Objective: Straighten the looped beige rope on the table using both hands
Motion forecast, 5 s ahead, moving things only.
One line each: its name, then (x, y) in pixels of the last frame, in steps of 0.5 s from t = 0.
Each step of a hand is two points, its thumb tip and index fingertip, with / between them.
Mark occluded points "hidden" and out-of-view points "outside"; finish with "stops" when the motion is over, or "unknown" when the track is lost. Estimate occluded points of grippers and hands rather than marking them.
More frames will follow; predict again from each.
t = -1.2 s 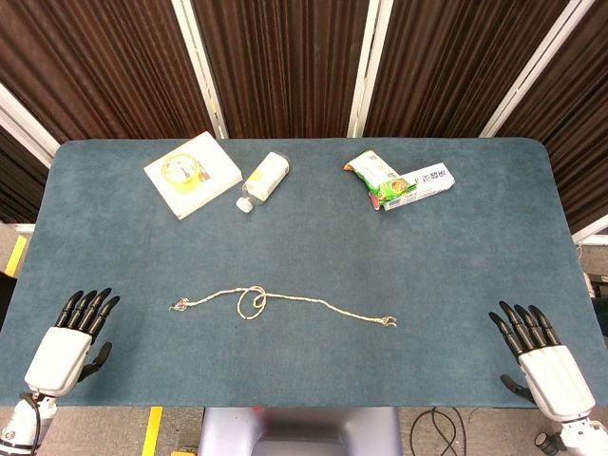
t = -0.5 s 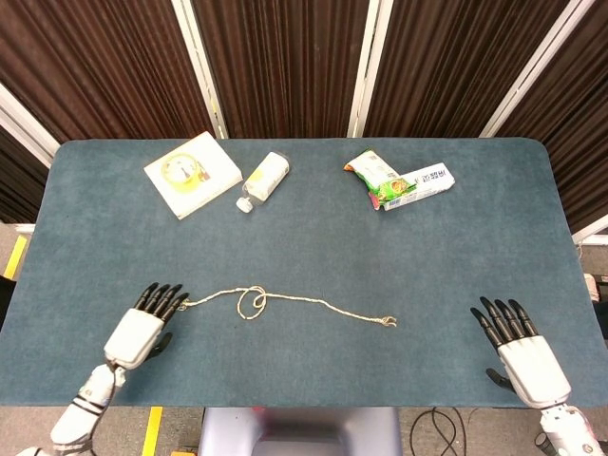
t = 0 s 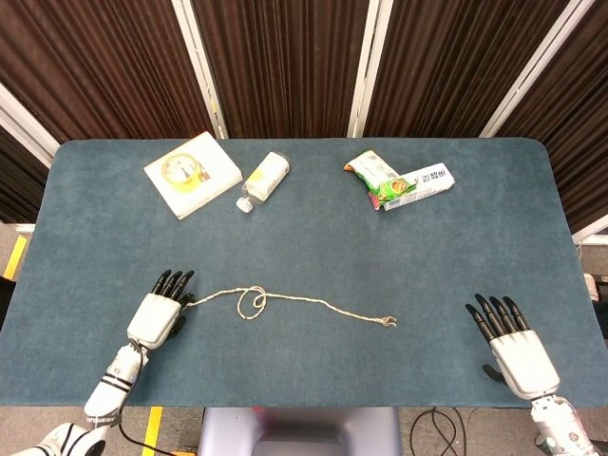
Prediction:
beige rope: (275, 303) (275, 303) (274, 303) (272, 303) (272, 303) (271, 303) (271, 303) (272, 304) (291, 299) (307, 298) (318, 297)
left robot hand: (183, 317)/(192, 296) (185, 307)/(188, 296) (182, 306)/(185, 297) (177, 305)/(180, 297) (173, 303)/(176, 294) (171, 302)/(174, 292) (169, 301)/(172, 291) (165, 299)/(168, 289) (150, 294)/(153, 284) (145, 293)/(148, 283) (146, 294)/(148, 284)
right robot hand: (484, 366)/(466, 305) (485, 363)/(467, 303) (476, 361)/(459, 304) (433, 349)/(416, 307) (385, 331)/(374, 307) (379, 320)/(373, 305) (380, 318)/(375, 306) (390, 313)/(385, 300) (434, 297)/(430, 283) (468, 292)/(464, 277) (489, 292)/(486, 278)

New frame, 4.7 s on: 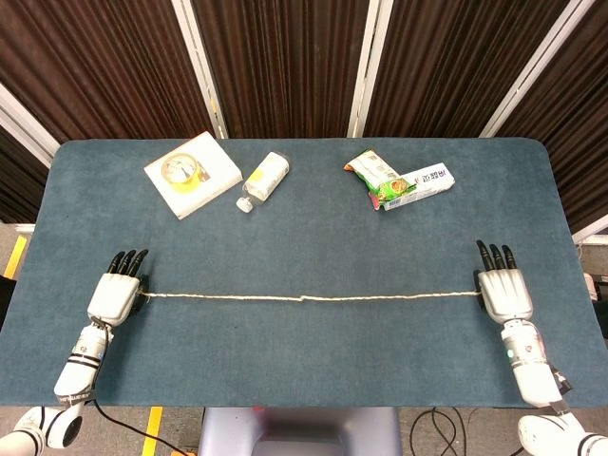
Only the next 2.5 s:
left robot hand: (144, 294)/(146, 283) (146, 294)/(149, 285) (157, 296)/(160, 287) (155, 297)/(158, 288) (149, 306)/(159, 263) (106, 325)/(108, 276)
right robot hand: (480, 291)/(476, 276) (496, 293)/(493, 278) (489, 295)/(486, 281) (492, 296)/(489, 282) (503, 304)/(495, 260) (521, 328)/(517, 277)

